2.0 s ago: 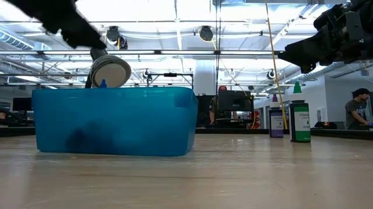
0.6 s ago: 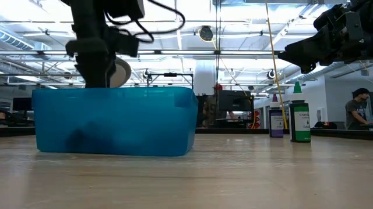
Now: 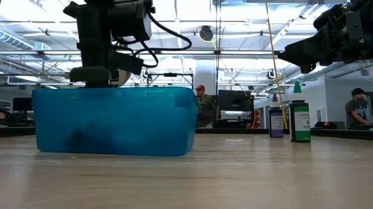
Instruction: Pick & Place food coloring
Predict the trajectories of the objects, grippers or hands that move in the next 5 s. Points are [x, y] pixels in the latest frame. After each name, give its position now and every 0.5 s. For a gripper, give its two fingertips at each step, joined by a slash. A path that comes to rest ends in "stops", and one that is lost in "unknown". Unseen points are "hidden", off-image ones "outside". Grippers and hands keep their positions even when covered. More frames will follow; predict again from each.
blue food coloring bottle: hidden hidden [110, 45] [103, 93] [99, 108] stops
robot's left gripper: [109, 118]/[106, 122] [114, 103]/[111, 105] [126, 49]/[123, 45] [109, 90]/[106, 89] [102, 108]/[100, 107] [101, 114]/[98, 114] [119, 88]/[114, 81] [127, 60]/[131, 63] [132, 84]/[140, 84] [118, 108]/[126, 109] [122, 115]/[130, 116]

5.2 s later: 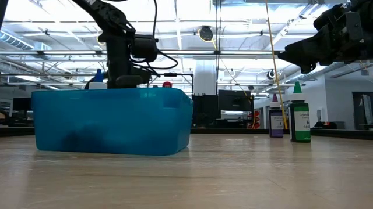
blue food coloring bottle: [99, 109] [99, 109] [99, 109] [99, 109] [97, 109] [95, 109] [92, 109] stops
black food coloring bottle: hidden hidden hidden [88, 31] [65, 53] [64, 77] [63, 101] [61, 103] [58, 103] stops
teal plastic bin: [112, 121] [112, 121] [112, 121] [112, 121] [111, 121] [107, 120] [103, 120] [101, 120] stops
robot's left gripper: [124, 115]/[130, 116] [126, 114]/[128, 115] [137, 57]/[138, 54] [84, 28]/[76, 16] [77, 64]/[70, 56] [64, 88]/[57, 81] [59, 107]/[53, 102] [65, 110]/[50, 91] [105, 33]/outside [102, 38]/[99, 20] [94, 62]/[90, 45]

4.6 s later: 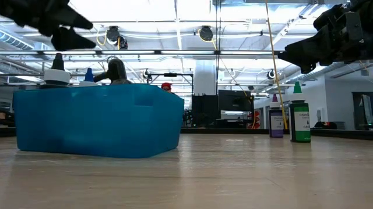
purple food coloring bottle: [276, 117] [276, 117] [276, 117] [276, 117] [276, 117] [276, 117] [276, 117] [276, 117] [276, 117] [261, 98] [237, 66]
robot's left gripper: [99, 44]/[96, 25] [95, 64]/[90, 46] [101, 69]/[92, 52] [103, 73]/[98, 59] stops
robot's right gripper: [284, 49]/[279, 55] [284, 49]/[279, 55] [284, 49]/[279, 55] [285, 25]/[279, 35] [284, 15]/[279, 27] [262, 51]/[270, 57] [274, 96]/[281, 95] [277, 123]/[284, 120] [270, 129]/[279, 126] [274, 129]/[280, 127] [232, 76]/[234, 78]

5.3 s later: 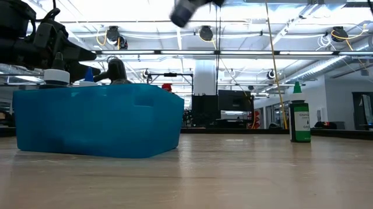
blue food coloring bottle: [89, 109] [89, 109] [95, 108] [105, 108] [110, 108] stops
black food coloring bottle: [57, 103] [57, 103] [66, 103] [80, 102] [88, 102] stops
purple food coloring bottle: [192, 1] [161, 41] [159, 61] [176, 68] [186, 84] [191, 103] stops
green food coloring bottle: [300, 114] [300, 114] [300, 114] [300, 114] [300, 114] [300, 114] [300, 114] [300, 114] [300, 114] [301, 114] [267, 86]
teal plastic bin: [99, 120] [99, 120] [107, 120] [122, 121] [129, 121] stops
robot's right gripper: [187, 7]/[188, 13] [143, 50]/[145, 56] [158, 73]/[160, 76] [189, 82]/[189, 84] [191, 105]/[190, 105] [188, 121]/[188, 121] [210, 55]/[211, 67] [279, 55]/[283, 57] [296, 103]/[304, 104] [297, 121]/[306, 121] [277, 108]/[280, 111]

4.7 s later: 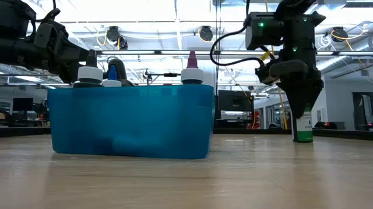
green food coloring bottle: [301, 114] [244, 67] [186, 20] [194, 38] [198, 73] [193, 99] [189, 99] [185, 99] stops
robot's right gripper: [300, 121]/[306, 121] [239, 50]/[241, 59] outside [186, 44]/[188, 54] [195, 96]/[196, 100] [185, 95]/[193, 105] outside/[196, 33] outside outside outside [307, 1]/[287, 21]

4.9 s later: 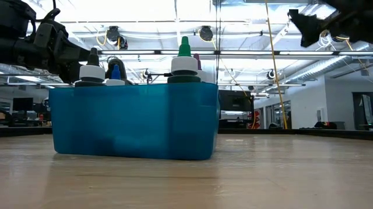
robot's right gripper: outside/[289, 11] [306, 17]/[286, 33] [307, 58]/[287, 70] [308, 62]/[288, 75] stops

